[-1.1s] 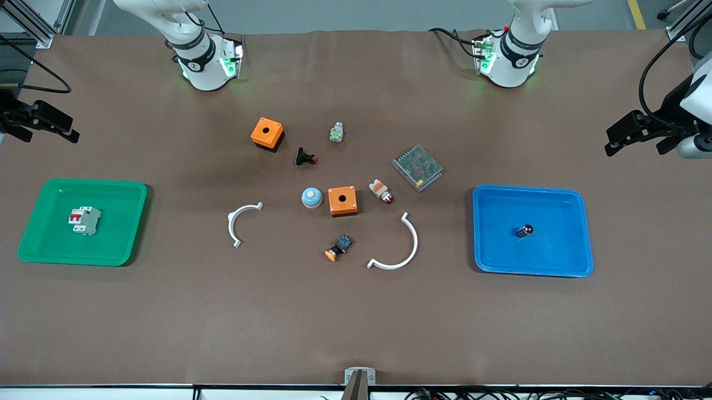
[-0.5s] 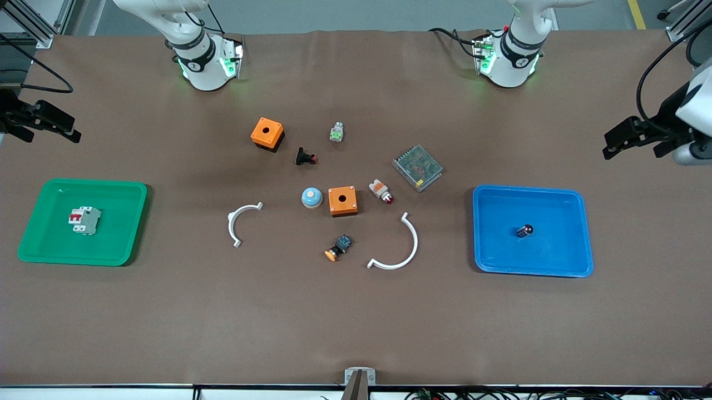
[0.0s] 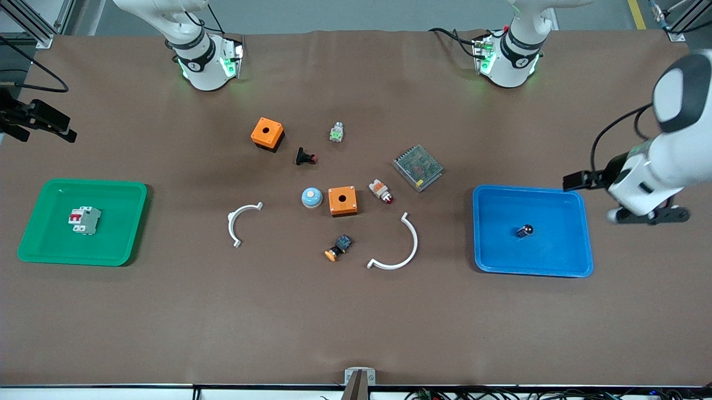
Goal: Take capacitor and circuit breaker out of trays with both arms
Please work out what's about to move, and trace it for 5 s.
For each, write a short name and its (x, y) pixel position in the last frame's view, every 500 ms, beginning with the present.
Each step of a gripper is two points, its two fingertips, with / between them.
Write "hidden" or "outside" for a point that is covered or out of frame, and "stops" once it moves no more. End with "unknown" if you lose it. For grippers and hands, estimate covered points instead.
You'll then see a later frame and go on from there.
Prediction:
white circuit breaker: (85, 220) (85, 220) (85, 220) (85, 220) (84, 220) (83, 222) (82, 223) (136, 226) (218, 227) (255, 229) (260, 231)
small black capacitor: (524, 231) (524, 231) (524, 231) (524, 231) (523, 231) (520, 229) (516, 227) (451, 229) (404, 238) (390, 240) (392, 237)
robot's left gripper: (566, 188)/(604, 187) (532, 220)/(565, 219) (520, 222)/(550, 221) (513, 229)/(543, 228) (514, 231)/(536, 231) (520, 234)/(531, 234) (512, 228)/(524, 227) (450, 229)/(462, 227) (409, 241)/(420, 238) (390, 238)/(400, 235) (384, 240)/(404, 234)
robot's right gripper: (30, 138)/(73, 139) (29, 183)/(67, 189) (24, 207)/(59, 207) (53, 223)/(83, 220) (63, 226)/(92, 223) (76, 222)/(96, 220) (80, 226)/(92, 224) (124, 227)/(137, 226) (223, 226)/(236, 227) (257, 233)/(269, 234) (261, 234)/(273, 235)

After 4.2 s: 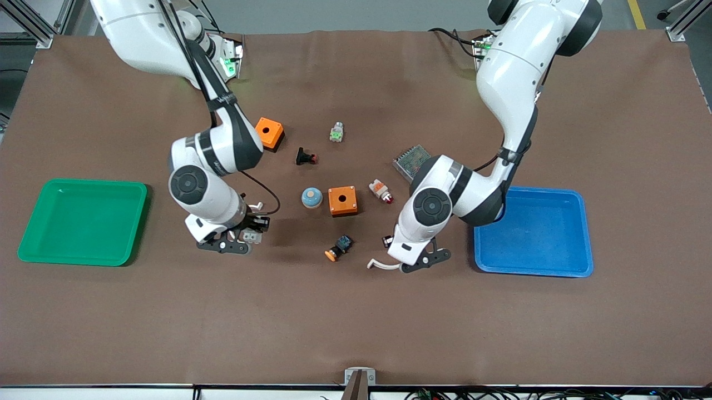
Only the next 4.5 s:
white circuit breaker: (253, 228) (258, 230) (263, 231) (268, 233) stops
robot's left gripper: (397, 243)/(408, 240) (388, 236)/(398, 232) (392, 243)/(421, 233) (467, 210)/(504, 203) (538, 162)/(578, 156) (587, 140)/(629, 138) (607, 136)/(652, 133) (616, 144)/(663, 141) (619, 150)/(667, 148) (616, 150)/(664, 149)
robot's right gripper: (248, 228)/(260, 229) (257, 234)/(269, 235) (264, 234)/(276, 235) (243, 234)/(272, 239) (163, 232)/(198, 233) (94, 213)/(132, 213) (62, 202)/(102, 202) (48, 202)/(90, 203) (31, 189)/(74, 191) (35, 158)/(79, 159)

